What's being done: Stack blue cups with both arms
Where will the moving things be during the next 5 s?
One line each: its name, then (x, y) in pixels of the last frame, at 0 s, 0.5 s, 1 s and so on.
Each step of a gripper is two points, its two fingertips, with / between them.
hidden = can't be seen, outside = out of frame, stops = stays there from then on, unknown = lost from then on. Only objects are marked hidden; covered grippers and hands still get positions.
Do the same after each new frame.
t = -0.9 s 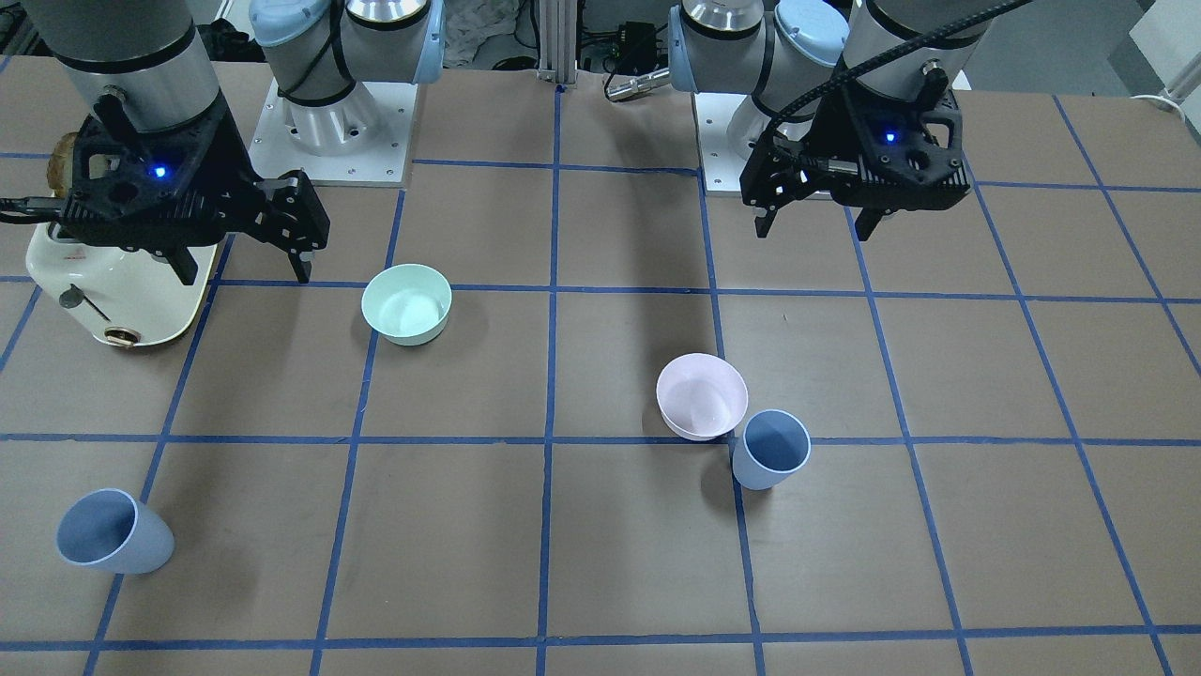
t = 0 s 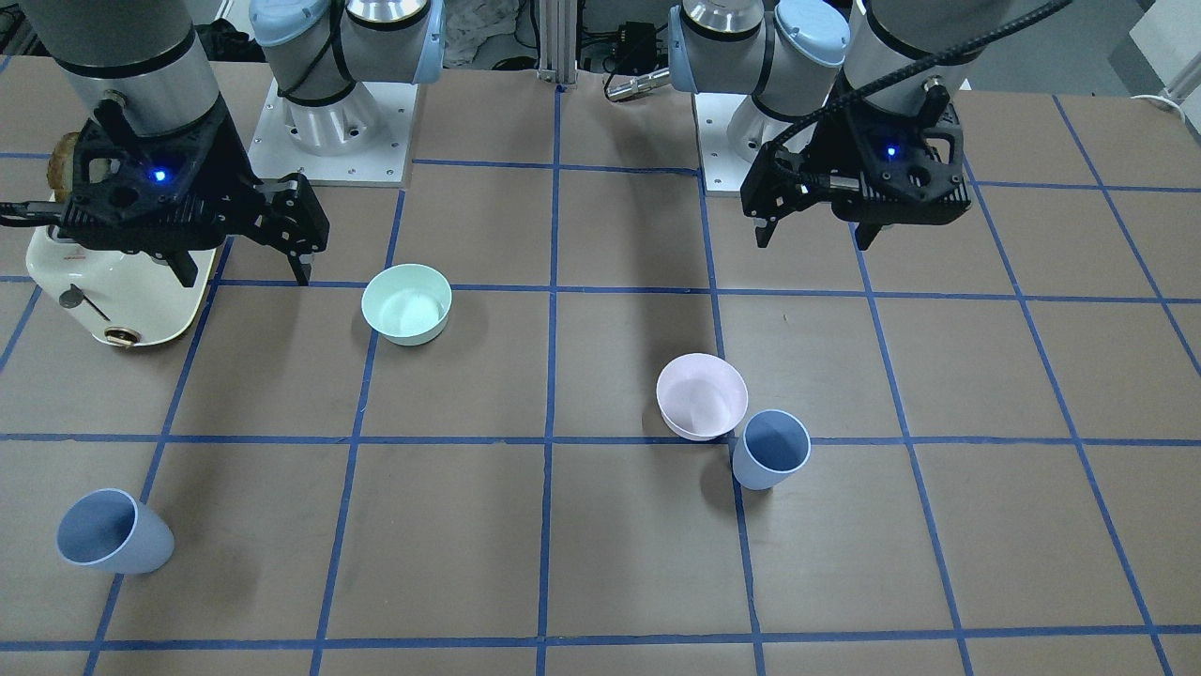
blue cup: (771, 449) (771, 449) (771, 449) (761, 445) (688, 420) (615, 394) (576, 374) (564, 358) (552, 342) stops
blue cup: (114, 531) (114, 531) (114, 531) (114, 531) (114, 531) (114, 531) (109, 528) (100, 521) (90, 515) (270, 443) (450, 372)
robot's left gripper: (848, 270)/(759, 268) (820, 409)/(738, 408) (780, 438)/(712, 437) (748, 442)/(732, 442) (705, 447)/(702, 447) (580, 399)/(577, 399) (535, 342)/(532, 342) (530, 333)/(518, 333) (578, 312)/(512, 310) (721, 277)/(629, 272) (787, 266)/(698, 260)
robot's right gripper: (301, 279)/(197, 280) (293, 281)/(188, 282) (184, 359)/(80, 355) (48, 488)/outside (72, 537)/outside (99, 534)/(19, 541) (102, 532)/(54, 536) (74, 533)/(70, 533) (53, 514)/(48, 515) (185, 457)/(180, 456) (415, 362)/(411, 362)

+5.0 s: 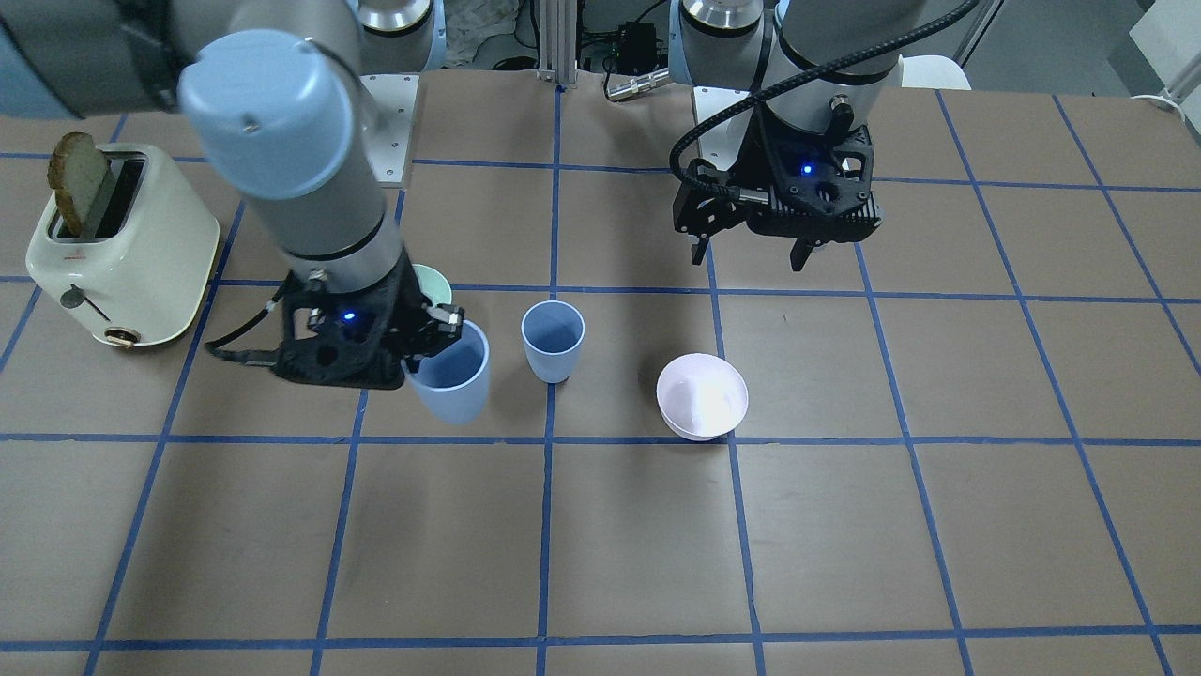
blue cup: (450, 372) (498, 340) (546, 308) (546, 309) (546, 309) (549, 313) stops
robot's left gripper: (787, 266)/(698, 260) (797, 260)/(707, 255) (798, 255)/(708, 250) (798, 250)/(709, 244) (798, 248)/(709, 242) stops
robot's right gripper: (415, 362)/(411, 362) (516, 329)/(512, 329) (511, 295)/(508, 295) (512, 291)/(508, 291) (513, 295)/(510, 295) (514, 295)/(511, 295) (534, 298)/(507, 297) (506, 327)/(445, 326) (361, 339)/(264, 344) (311, 284)/(202, 293) (285, 289)/(173, 295)

